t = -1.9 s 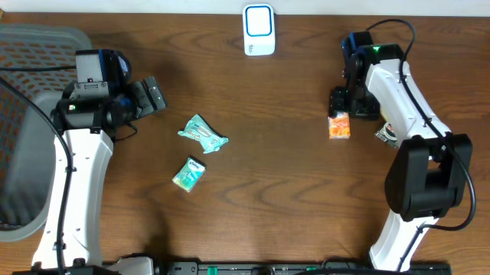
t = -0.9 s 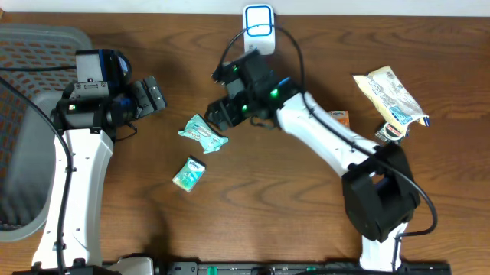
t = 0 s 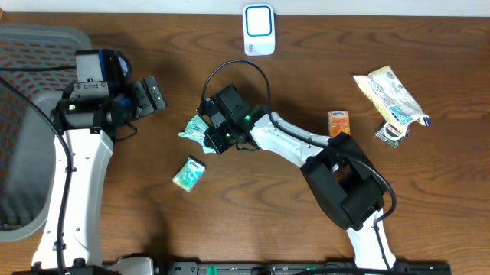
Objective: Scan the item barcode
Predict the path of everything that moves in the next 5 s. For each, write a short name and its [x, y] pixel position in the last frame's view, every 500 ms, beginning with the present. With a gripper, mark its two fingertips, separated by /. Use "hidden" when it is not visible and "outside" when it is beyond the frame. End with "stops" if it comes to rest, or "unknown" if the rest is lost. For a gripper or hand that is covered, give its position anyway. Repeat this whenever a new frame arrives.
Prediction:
mint green wipes pouch: [203, 134] [235, 120] [260, 113] [273, 116] hidden hidden hidden hidden hidden [249, 127] [251, 136]
robot's right gripper: [207, 142]/[211, 139] [226, 128]/[228, 126] [266, 127]/[270, 126] [271, 126]/[281, 120] [266, 129]/[285, 120] [260, 129]/[273, 115] [270, 121]/[281, 110] [280, 117]/[280, 117] [252, 120]/[252, 120] [239, 138]/[239, 138] [258, 125]/[271, 121]

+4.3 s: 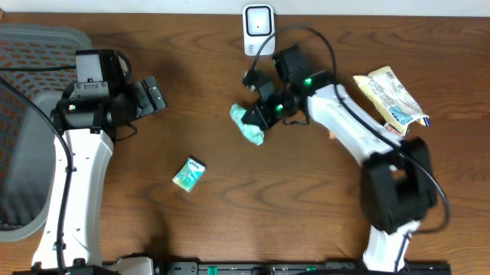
mint green wipes pouch: [248, 124] [250, 132] [252, 135] [253, 135] [255, 135] [260, 135] [260, 135] [271, 136] [279, 139] stops
robot's right gripper: [243, 121]/[243, 121] [244, 134]/[252, 131] [275, 115]/[283, 113] [247, 121]/[247, 121] [251, 128]/[251, 128] [284, 116]/[285, 116] [236, 126]/[237, 126] [253, 128]/[253, 128] [286, 118]/[287, 118] [302, 101]/[322, 102] [290, 130]/[305, 132]

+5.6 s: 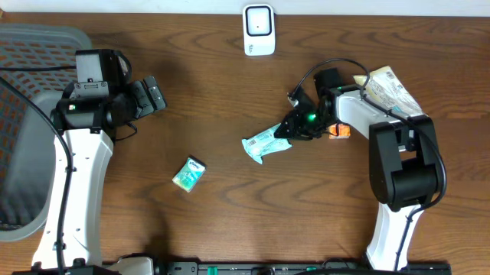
mint green wipes pouch: [266, 142] [268, 139] [278, 126] [280, 127] [270, 137] [266, 139] stops
robot's left gripper: [122, 109]/[159, 93] [122, 109]/[159, 93] [122, 109]/[159, 93] [124, 113]/[160, 97] [152, 111]/[154, 110] [224, 121]/[225, 121] [239, 127]/[240, 127] [248, 131]/[249, 131] [250, 138]/[251, 137] stops
robot's right gripper: [276, 136]/[281, 137] [274, 136]/[274, 136] [294, 115]/[294, 115] [292, 116]/[292, 116] [282, 131]/[282, 131] [279, 134]/[279, 134] [277, 134]/[277, 134] [277, 134]/[277, 134] [270, 134]/[283, 137] [274, 131]/[285, 134] [269, 137]/[270, 138]

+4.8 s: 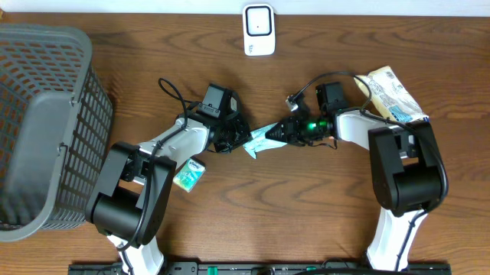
mint green wipes pouch: [265, 139] [265, 136] [274, 119] [288, 93] [289, 64] [269, 30] [259, 13] [263, 21] hidden hidden [348, 102]
robot's left gripper: [250, 139]/[251, 138] [248, 139]/[249, 138] [199, 122]/[207, 117] [171, 131]/[200, 112] stops
robot's right gripper: [267, 137]/[272, 139] [270, 137]/[270, 137] [287, 110]/[287, 110] [314, 95]/[315, 94] [293, 52]/[294, 52] [270, 9]/[271, 9] [260, 20]/[261, 20] [262, 20]/[262, 19] [267, 23]/[267, 23] [309, 26]/[310, 26] [349, 92]/[350, 92]

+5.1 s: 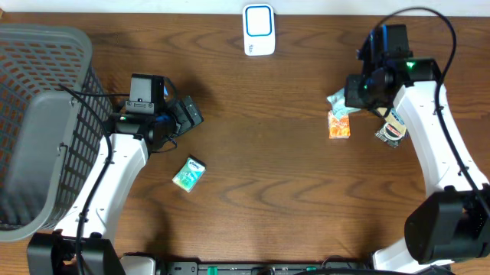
orange tissue pack: [339, 125] [335, 125] [330, 125] [329, 125] hidden [329, 125] stops
mint green wipes pouch: [348, 102] [355, 115] [361, 128] stops
teal tissue pack: [189, 174] [189, 174] [189, 174] [189, 174] [189, 174] [189, 174] [189, 175] [195, 176] [220, 169] [227, 167] [228, 161]
robot's left gripper: [169, 131]/[198, 112] [169, 131]/[198, 112] [169, 131]/[198, 112] [169, 134]/[198, 115] [158, 103]/[194, 93] [126, 91]/[167, 81] [112, 97]/[151, 83] stops
robot's right gripper: [354, 98]/[355, 98] [354, 102]/[385, 111] [327, 84]/[361, 90] [266, 110]/[288, 107] [226, 135]/[242, 132] [193, 161]/[204, 157] [194, 169]/[201, 166] [202, 171]/[202, 171] [263, 148]/[263, 148] [209, 162]/[215, 160] [212, 189]/[217, 186]

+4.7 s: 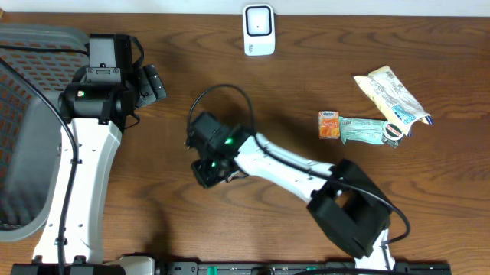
teal tissue pack: [227, 167] [229, 159] [230, 152] [230, 151] [228, 152] [226, 150] [232, 118] [285, 86] [284, 88] [277, 93] hidden
robot's right gripper: [199, 183]/[203, 181] [226, 180]/[232, 178] [250, 156]/[257, 154] [235, 148]/[245, 143] [236, 156]/[241, 154] [234, 157]/[234, 157] [241, 125]/[241, 125] [294, 95]/[294, 95] [289, 109]/[289, 109] [282, 58]/[282, 58] outside

